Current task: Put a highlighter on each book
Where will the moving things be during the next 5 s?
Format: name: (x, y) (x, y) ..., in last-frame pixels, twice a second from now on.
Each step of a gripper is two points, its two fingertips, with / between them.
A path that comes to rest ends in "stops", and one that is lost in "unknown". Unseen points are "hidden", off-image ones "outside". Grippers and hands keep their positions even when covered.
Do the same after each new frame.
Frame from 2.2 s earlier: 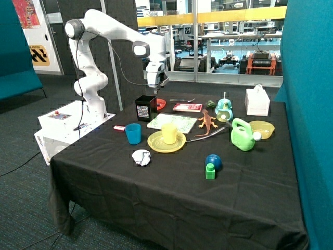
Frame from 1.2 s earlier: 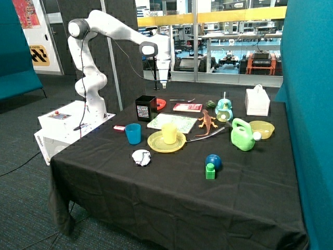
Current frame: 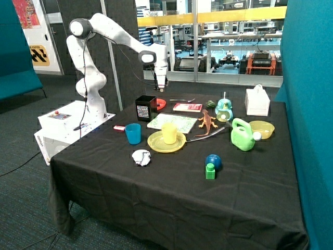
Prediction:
gripper: (162, 91)/(162, 90) (159, 94)/(159, 93) (156, 98)/(157, 96) (153, 101)/(154, 98) (151, 103)/(153, 100) (151, 104)/(153, 101) (152, 105)/(154, 102) (153, 106)/(155, 103) (153, 107)/(155, 104) stops

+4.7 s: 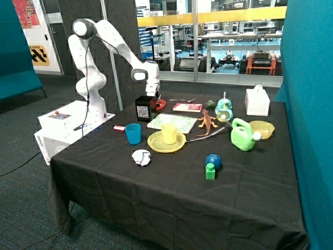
green highlighter: (152, 105) (152, 105) (152, 105) (152, 104) (154, 101) (157, 96) (163, 93) (171, 93) (178, 96) (182, 100) (184, 103)
gripper: (154, 107)/(155, 105) (154, 107)/(155, 106) (155, 107)/(156, 106) (155, 107)/(155, 106) (156, 103)/(157, 102) (160, 97)/(161, 96) (167, 95)/(167, 93) (175, 94)/(176, 93) (182, 97)/(182, 96) (186, 102)/(186, 100) (188, 105)/(188, 104)

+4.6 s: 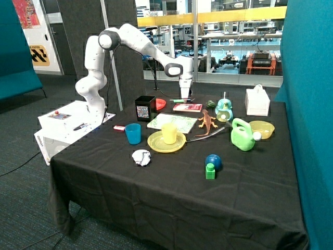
gripper: (186, 103)/(186, 101) (188, 105)/(188, 104) (189, 105)/(189, 104) (189, 106)/(189, 104) (188, 104)/(188, 102) (186, 99)/(186, 98) (184, 97)/(185, 93) (181, 92)/(182, 88) (171, 90)/(172, 86) (160, 88)/(162, 85) (150, 91)/(152, 87)

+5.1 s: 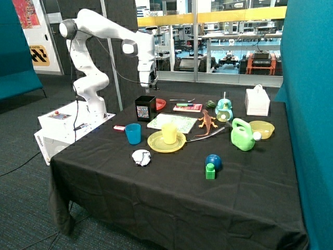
gripper: (148, 92)/(150, 88) (139, 97)/(142, 93) (131, 104)/(135, 100) (125, 113)/(131, 108) (123, 120)/(130, 115) (122, 126)/(129, 121) (122, 128)/(128, 123) (121, 130)/(127, 125) (122, 131)/(128, 127) stops

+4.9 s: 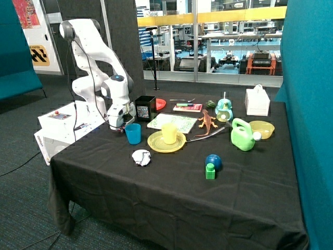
pink highlighter: (121, 128) (121, 128) (122, 127) (126, 123) (131, 116) (137, 110) (146, 105) (156, 105) (162, 109) (166, 115) (168, 119)
gripper: (124, 131)/(128, 128) (125, 131)/(127, 129) (126, 130)/(128, 128) (129, 125)/(131, 123) (136, 118)/(138, 116) (142, 112)/(143, 110) (150, 107)/(152, 105) (161, 106)/(162, 104) (167, 111)/(168, 110) (169, 117)/(171, 115) (171, 121)/(173, 119)

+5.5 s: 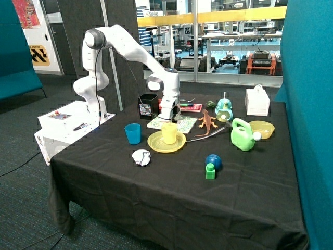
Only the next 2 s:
gripper: (171, 123)/(173, 121) (171, 123)/(173, 121) (172, 121)/(173, 119) (170, 119)/(173, 114) (165, 114)/(169, 109)

